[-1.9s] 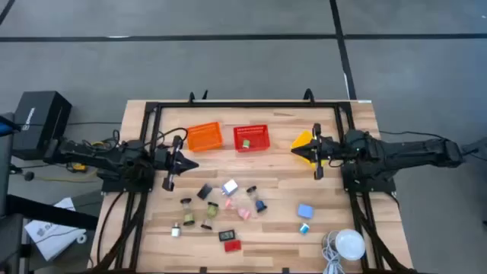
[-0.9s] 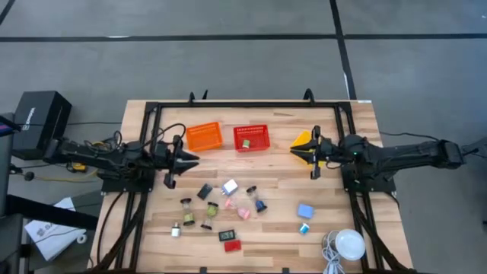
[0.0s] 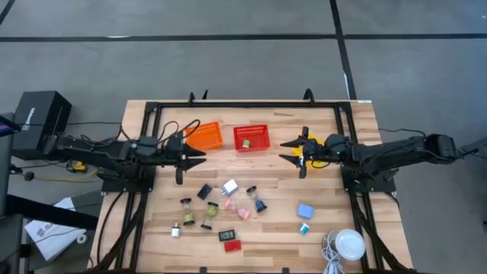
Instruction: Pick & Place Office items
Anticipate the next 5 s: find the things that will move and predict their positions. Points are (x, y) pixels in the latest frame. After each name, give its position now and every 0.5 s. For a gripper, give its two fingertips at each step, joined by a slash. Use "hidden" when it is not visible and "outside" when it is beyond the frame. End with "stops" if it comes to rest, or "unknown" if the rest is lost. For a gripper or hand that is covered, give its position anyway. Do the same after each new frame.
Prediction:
robot's left gripper: (206, 155)/(207, 160) (211, 160)/(212, 164) (200, 176)/(203, 180) (186, 193)/(193, 194) (177, 198)/(185, 199) (180, 193)/(188, 194) (177, 200)/(186, 201) (177, 201)/(190, 200) stops

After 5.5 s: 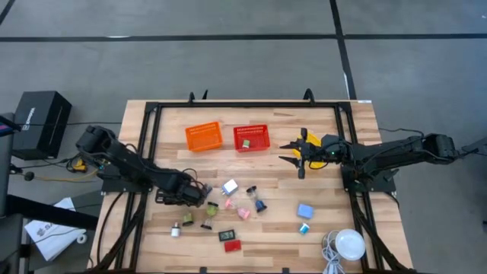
hourglass with yellow-green sand and black caps: (186, 212) (188, 211) (189, 209) (197, 188) hidden hidden hidden hidden hidden hidden hidden
robot's left gripper: (178, 203)/(190, 203) (180, 202)/(190, 202) (182, 198)/(192, 198) (189, 176)/(199, 176) (187, 142)/(197, 142) (195, 113)/(205, 116) (202, 113)/(211, 118) (207, 118)/(216, 123) stops

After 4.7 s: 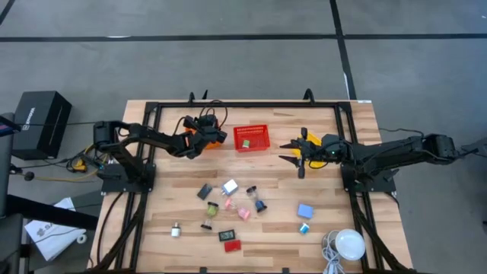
robot's left gripper: (207, 116)/(216, 120) (206, 115)/(215, 120) (207, 115)/(216, 120) (206, 115)/(217, 120) (207, 110)/(220, 117) (225, 137)/(232, 150) (229, 150)/(234, 165) (229, 149)/(234, 164) (234, 177)/(233, 191) (230, 186)/(230, 201) (202, 183)/(209, 193)
robot's right gripper: (279, 155)/(279, 147) (279, 155)/(279, 147) (279, 156)/(279, 147) (279, 156)/(280, 148) (279, 156)/(280, 148) (278, 168)/(278, 156) (274, 189)/(272, 177) (270, 199)/(267, 187) (268, 203)/(265, 191) (272, 195)/(269, 183) (271, 195)/(268, 183)

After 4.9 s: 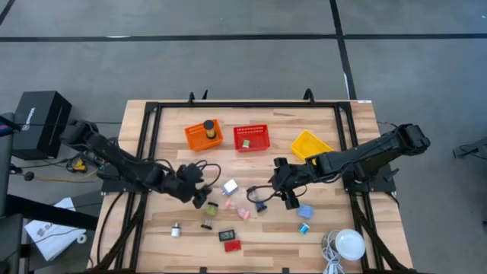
small black rectangular device: (205, 191) (205, 191) (205, 191) (205, 191) (204, 191) (204, 191) (204, 191) (205, 187) (221, 173) (229, 170) (231, 169)
robot's left gripper: (203, 181)/(210, 191) (198, 183)/(206, 193) (197, 181)/(204, 192) (200, 186)/(207, 196) (199, 187)/(205, 196) (200, 188)/(204, 194) (199, 188)/(203, 195) (201, 184)/(205, 191) (215, 171)/(218, 179) (221, 167)/(223, 176) (223, 166)/(225, 175)
robot's right gripper: (272, 195)/(269, 183) (270, 194)/(267, 182) (267, 184)/(265, 172) (266, 183)/(264, 171) (265, 183)/(264, 171) (265, 180)/(264, 168) (263, 173)/(262, 161) (258, 172)/(257, 161) (242, 176)/(241, 165) (232, 174)/(230, 162) (229, 177)/(227, 164)

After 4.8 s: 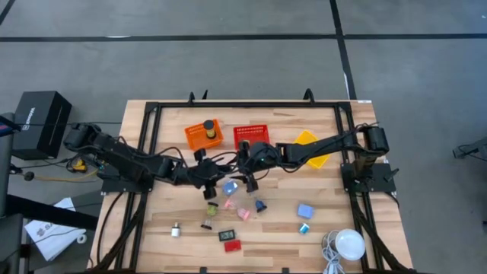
robot's right gripper: (230, 177)/(228, 165) (229, 176)/(227, 165) (229, 175)/(227, 166) (235, 174)/(234, 165) (258, 163)/(258, 154) (287, 154)/(288, 149) (284, 167)/(287, 156) (298, 165)/(300, 156) (294, 155)/(297, 147) (288, 159)/(293, 152) (285, 158)/(290, 151)

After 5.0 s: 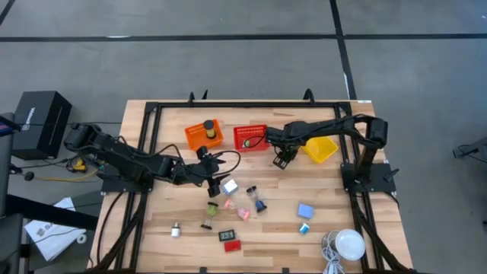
robot's left gripper: (226, 162)/(229, 174) (226, 162)/(230, 174) (226, 162)/(230, 174) (226, 162)/(230, 174) (226, 162)/(230, 174) (226, 162)/(230, 174) (226, 162)/(230, 174) (227, 162)/(230, 174) (227, 162)/(230, 174) (227, 164)/(231, 175) (232, 178)/(234, 189)
robot's right gripper: (285, 158)/(290, 151) (285, 159)/(288, 153) (288, 157)/(290, 152) (297, 149)/(300, 143) (318, 144)/(323, 139) (317, 145)/(322, 140) (316, 147)/(321, 142) (316, 149)/(321, 143) (314, 147)/(320, 139) (296, 152)/(300, 142) (276, 169)/(275, 158)

